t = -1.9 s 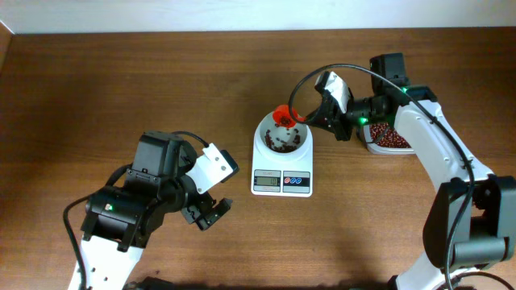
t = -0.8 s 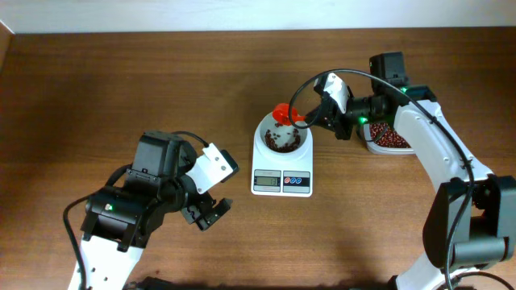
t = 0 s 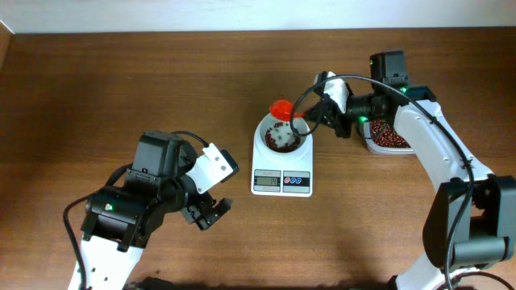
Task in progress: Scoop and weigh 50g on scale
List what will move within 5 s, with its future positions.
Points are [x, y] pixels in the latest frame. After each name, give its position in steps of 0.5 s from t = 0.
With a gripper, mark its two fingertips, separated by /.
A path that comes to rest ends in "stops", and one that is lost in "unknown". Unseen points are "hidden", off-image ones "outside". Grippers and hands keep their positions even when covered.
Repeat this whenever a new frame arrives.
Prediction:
orange measuring scoop: [293, 112] [295, 109] [335, 117] [376, 125] [404, 131] [409, 134] [411, 126] [406, 124] [402, 121] [355, 116] [311, 122]
robot's right gripper: [305, 114]/[305, 114] [308, 111]/[308, 111] [381, 93]/[382, 93] [421, 125]/[421, 125] [401, 136]/[401, 136] [404, 138]/[405, 138] [413, 131]/[413, 131] [411, 133]/[411, 134] [407, 130]/[407, 130] [373, 119]/[373, 119] [317, 125]/[318, 125]

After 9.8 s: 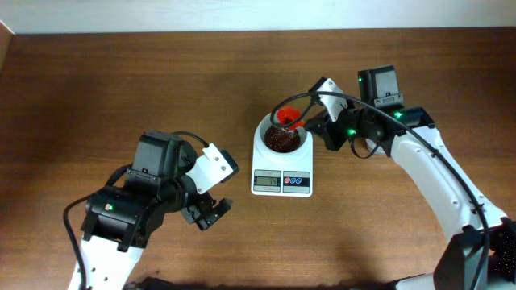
orange measuring scoop: [298, 120] [296, 120] [295, 120] [291, 121] hidden hidden [392, 136] [414, 133] [413, 123] [328, 124] [305, 126]
robot's right gripper: [306, 125]/[306, 125] [307, 124]/[307, 123] [304, 125]/[305, 125] [303, 127]/[303, 127] [320, 113]/[320, 113] [407, 133]/[407, 133] [390, 141]/[390, 141] [416, 137]/[416, 137] [416, 128]/[416, 128] [323, 127]/[323, 127] [314, 128]/[314, 128]

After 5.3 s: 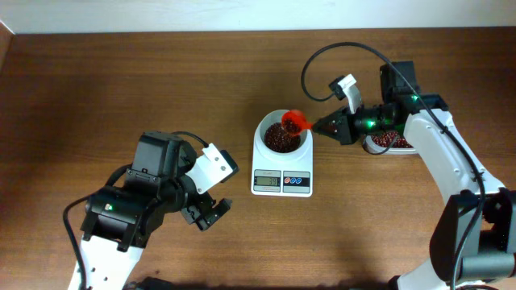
robot's right gripper: [314, 127]/[314, 127] [304, 127]/[305, 127] [307, 123]/[307, 123] [306, 123]/[306, 123] [305, 121]/[306, 121] [301, 127]/[301, 127] [308, 124]/[308, 124] [305, 125]/[306, 125] [308, 126]/[308, 126] [301, 126]/[302, 126] [303, 124]/[303, 124]

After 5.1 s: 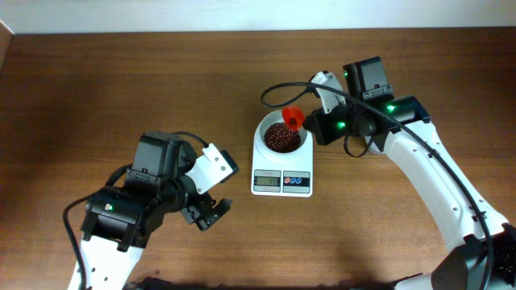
orange measuring scoop: [301, 121] [299, 122] [296, 124] [298, 123] [298, 123] [304, 121] [303, 121] [301, 122] [300, 116] [354, 110] [388, 110]
robot's right gripper: [306, 124]/[306, 124] [305, 126]/[305, 126] [302, 127]/[302, 127] [303, 127]/[303, 127] [304, 127]/[304, 127] [310, 125]/[311, 125] [307, 125]/[307, 125] [306, 125]/[306, 125] [299, 122]/[300, 122] [343, 107]/[343, 107] [431, 127]/[431, 127]

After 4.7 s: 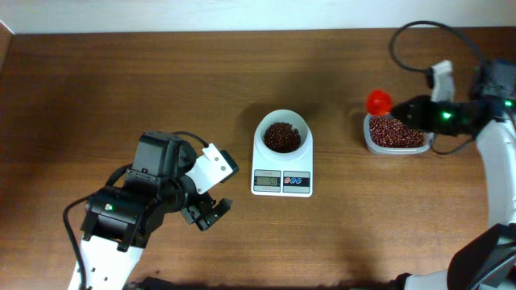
orange measuring scoop: [390, 107] [387, 112] [383, 116] [380, 121] [356, 176] [363, 186] [375, 195] [374, 203] stops
robot's right gripper: [392, 112]/[393, 112] [449, 128]/[449, 128] [422, 120]/[422, 120] [380, 125]/[380, 125] [352, 180]/[353, 180] [378, 194]/[378, 195] [375, 195]/[395, 210] [380, 185]/[408, 202] [400, 139]/[431, 146] [399, 141]/[430, 146] [373, 174]/[408, 174]

